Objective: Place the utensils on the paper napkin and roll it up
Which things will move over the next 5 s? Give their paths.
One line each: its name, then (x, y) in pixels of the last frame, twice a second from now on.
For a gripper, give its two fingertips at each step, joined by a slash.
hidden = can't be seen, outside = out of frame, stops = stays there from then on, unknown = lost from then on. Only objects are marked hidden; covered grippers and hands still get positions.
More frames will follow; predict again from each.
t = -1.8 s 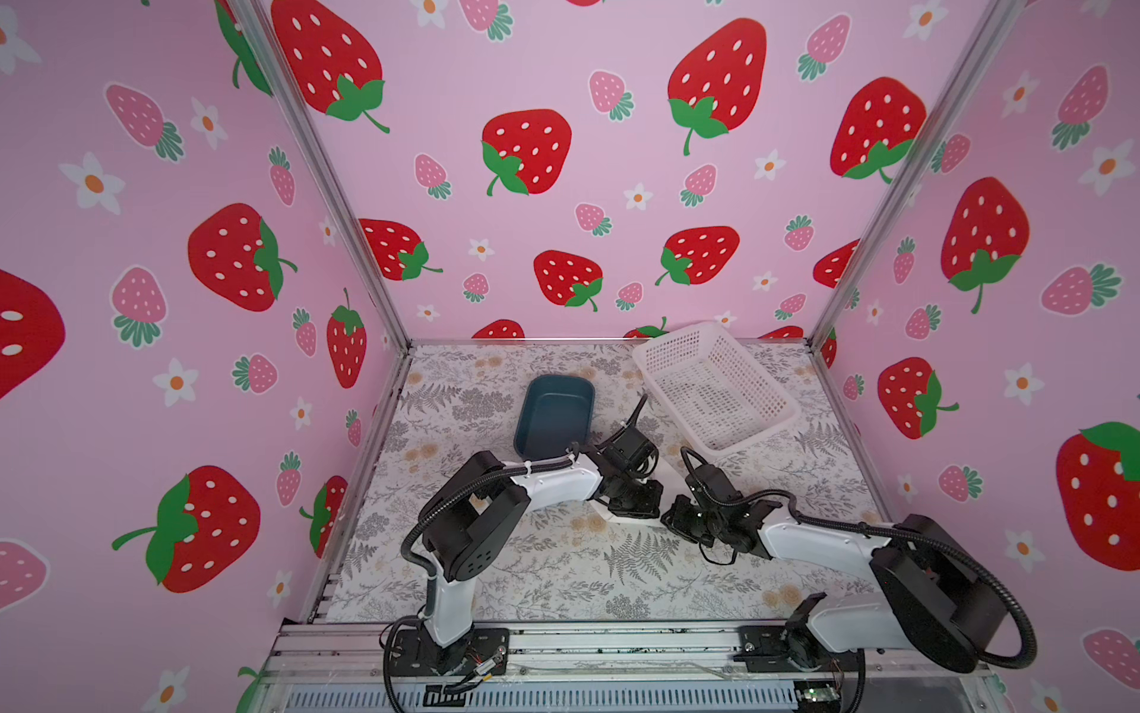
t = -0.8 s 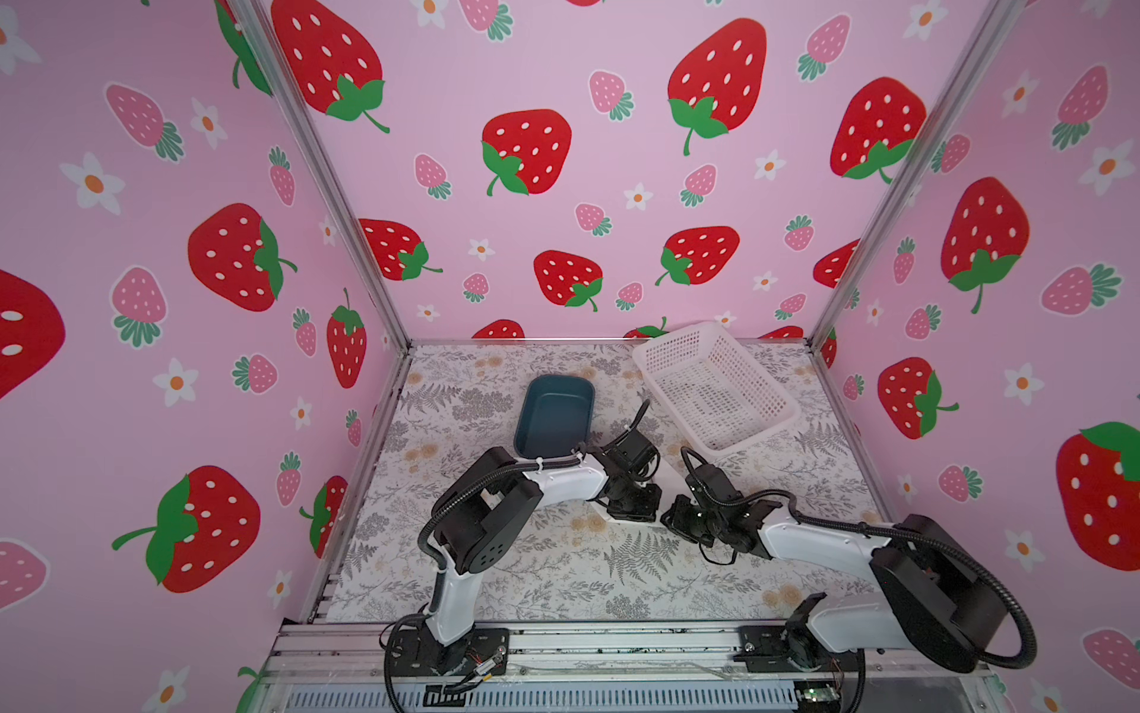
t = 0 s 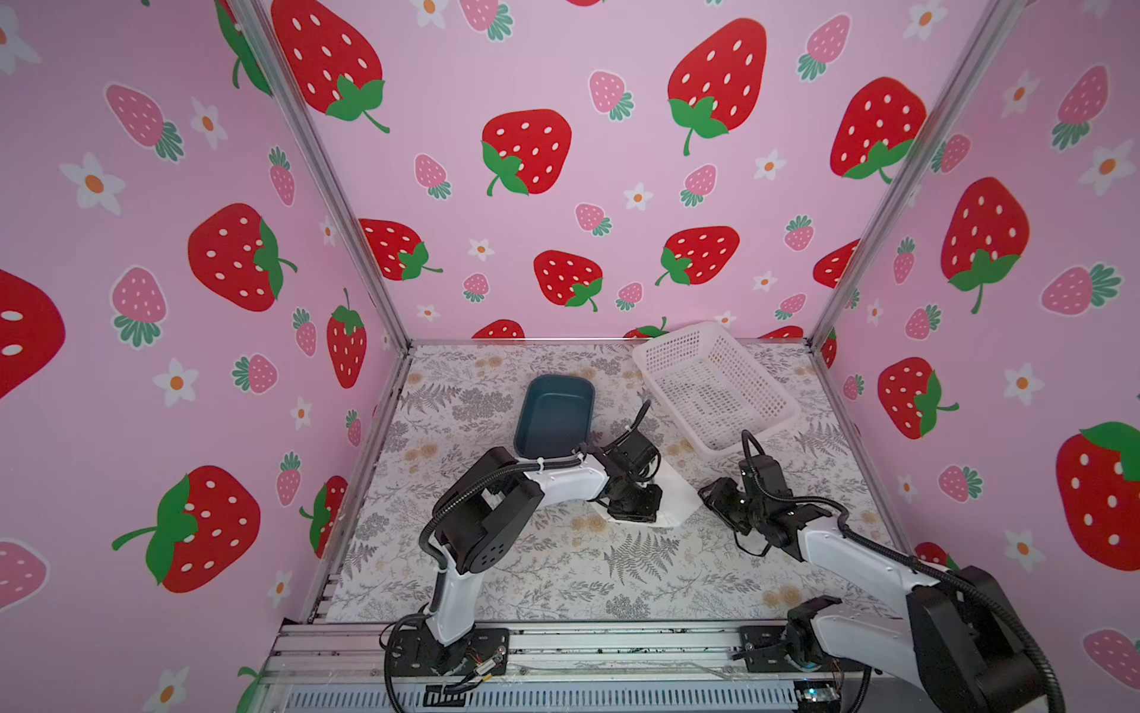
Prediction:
robot's right gripper: (697, 489)/(708, 502) (688, 490)/(699, 502) (675, 496)/(685, 507) (670, 503)/(677, 516) (676, 495)/(683, 509) (678, 475)/(686, 486) (677, 492)/(684, 498) (673, 488)/(675, 490) (659, 481)/(660, 482) (656, 482)/(657, 483) (649, 482)/(649, 483)

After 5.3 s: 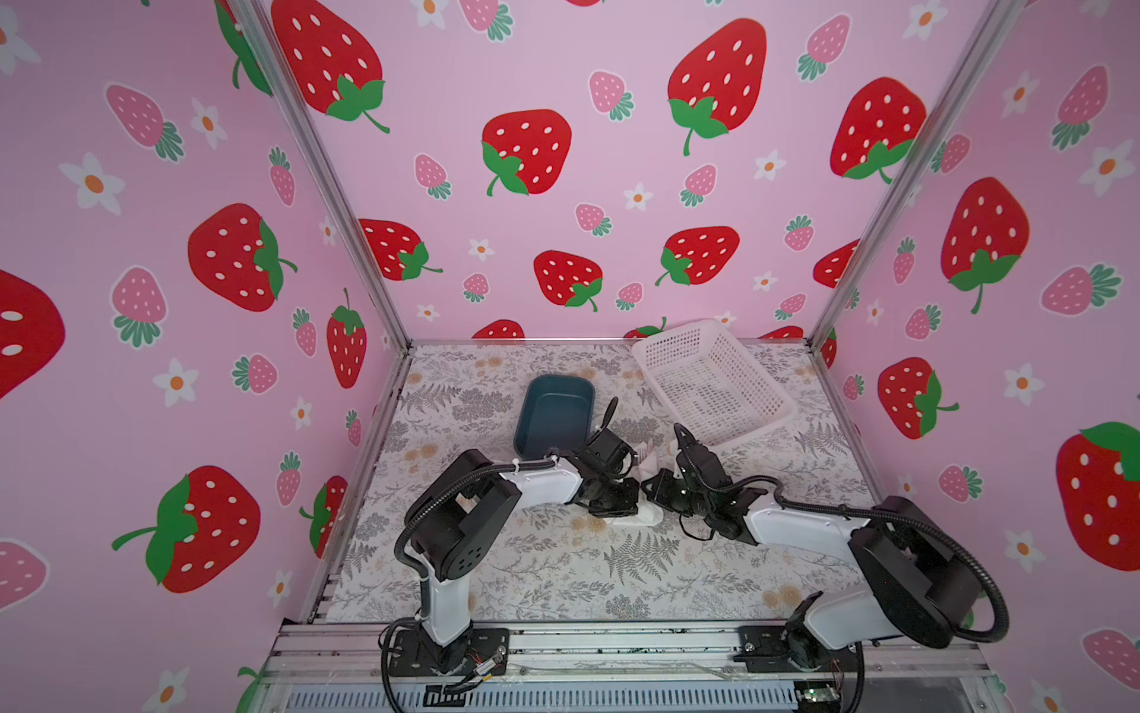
robot's left gripper: (636, 511)/(636, 511) (627, 499)/(630, 499) (613, 484)/(629, 477) (618, 485)/(637, 476) (625, 485)/(639, 479) (633, 485)/(633, 485) stops
robot's right gripper: (639, 484)/(640, 484) (631, 486)/(633, 487) (625, 487)/(631, 491) (622, 489)/(632, 495) (620, 489)/(631, 496) (623, 490)/(634, 496) (660, 502)/(663, 506) (656, 506)/(659, 508) (649, 511)/(652, 512) stops

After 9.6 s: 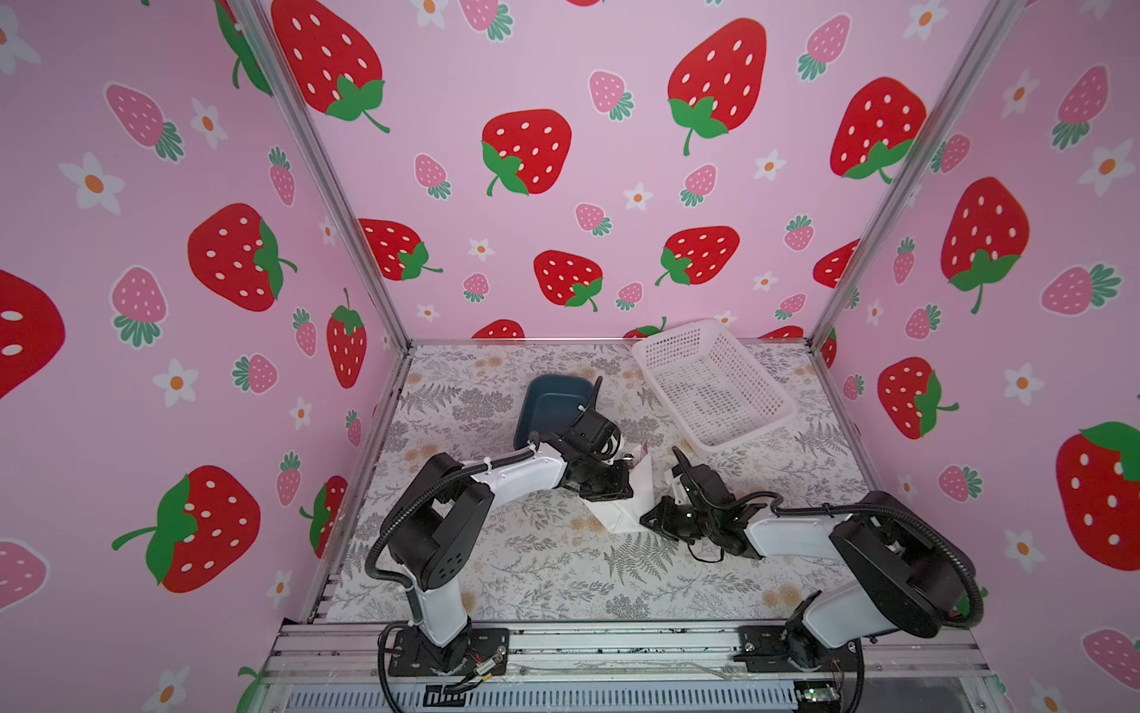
robot's left gripper: (628, 494)/(631, 494) (625, 506)/(627, 506) (623, 509)/(625, 508) (609, 501)/(618, 500) (580, 514)/(597, 510) (585, 503)/(600, 498) (600, 499)/(613, 492) (602, 504)/(613, 497) (606, 494)/(607, 493) (621, 490)/(621, 490) (636, 491)/(636, 491)

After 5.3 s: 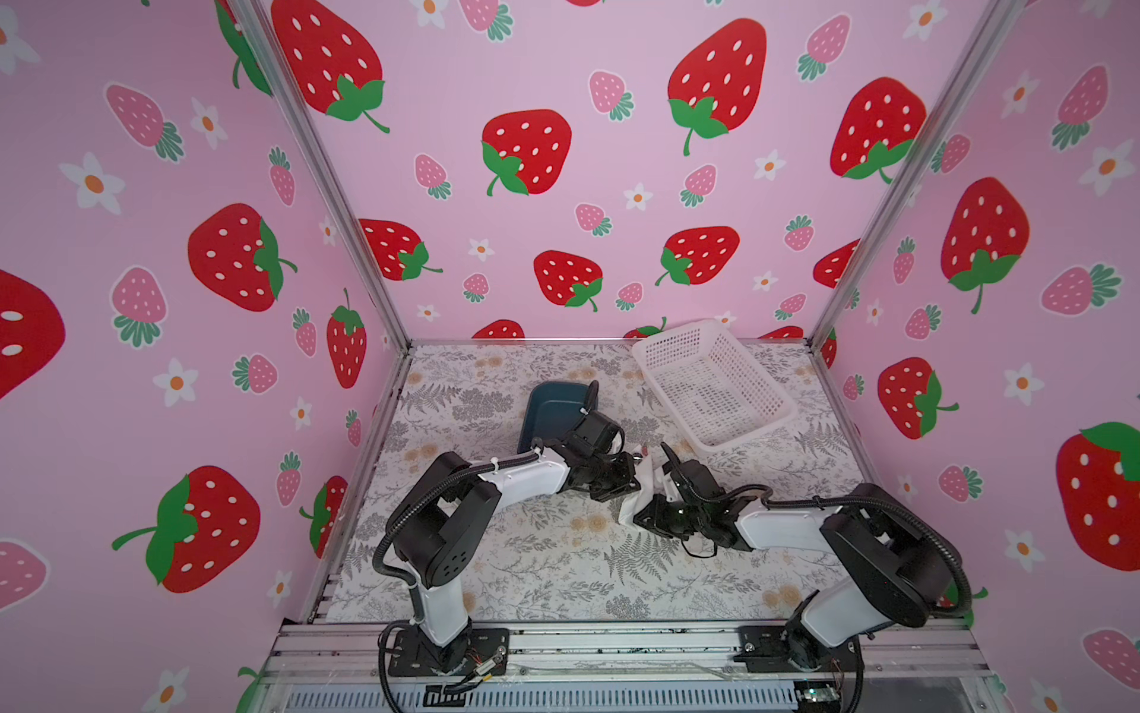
robot's left gripper: (639, 488)/(639, 488) (638, 489)/(638, 489) (640, 485)/(640, 485) (648, 484)/(648, 484) (651, 486)/(651, 486) (652, 484)/(653, 483) (651, 484)/(653, 483) (651, 484)/(654, 482) (650, 483)/(660, 478) (635, 468)/(643, 464) (631, 493)/(635, 491)

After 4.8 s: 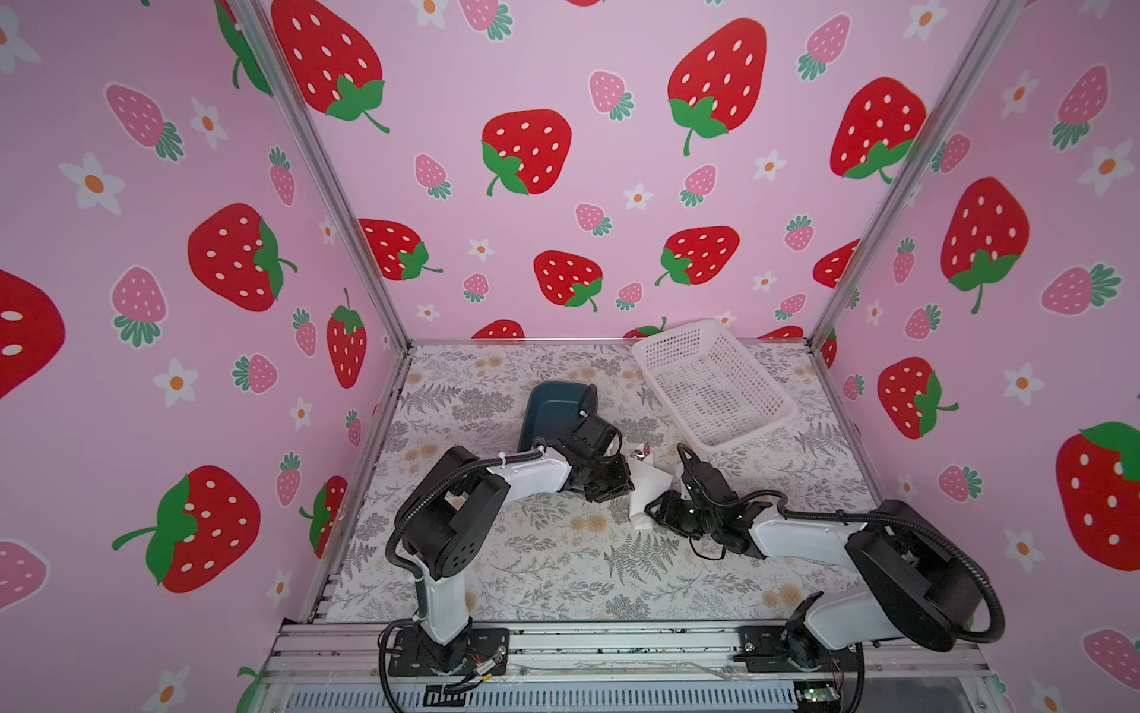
robot's left gripper: (629, 490)/(633, 488) (634, 497)/(638, 496) (635, 497)/(639, 495) (636, 494)/(641, 492) (637, 487)/(643, 485) (642, 497)/(644, 496) (648, 514)/(649, 513) stops

